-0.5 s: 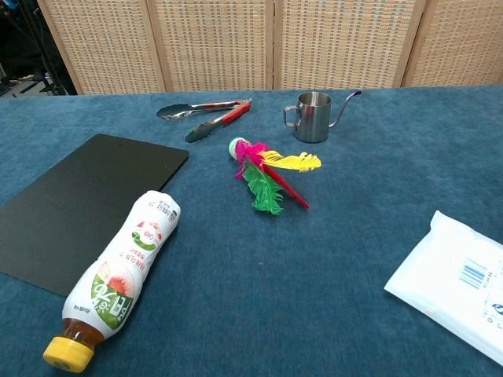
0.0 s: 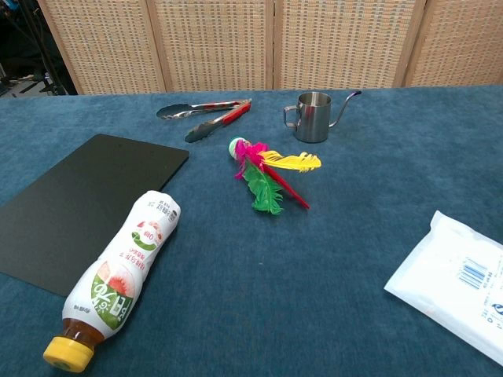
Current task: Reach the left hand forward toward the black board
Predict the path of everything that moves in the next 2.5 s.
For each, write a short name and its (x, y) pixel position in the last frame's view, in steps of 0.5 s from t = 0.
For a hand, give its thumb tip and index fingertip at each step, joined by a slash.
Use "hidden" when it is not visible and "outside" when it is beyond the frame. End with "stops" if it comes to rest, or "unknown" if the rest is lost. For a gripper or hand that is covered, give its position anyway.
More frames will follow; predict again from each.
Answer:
left robot hand: outside outside outside (0, 141)/(2, 112) (12, 177)/(68, 160) (30, 191)/(79, 178)

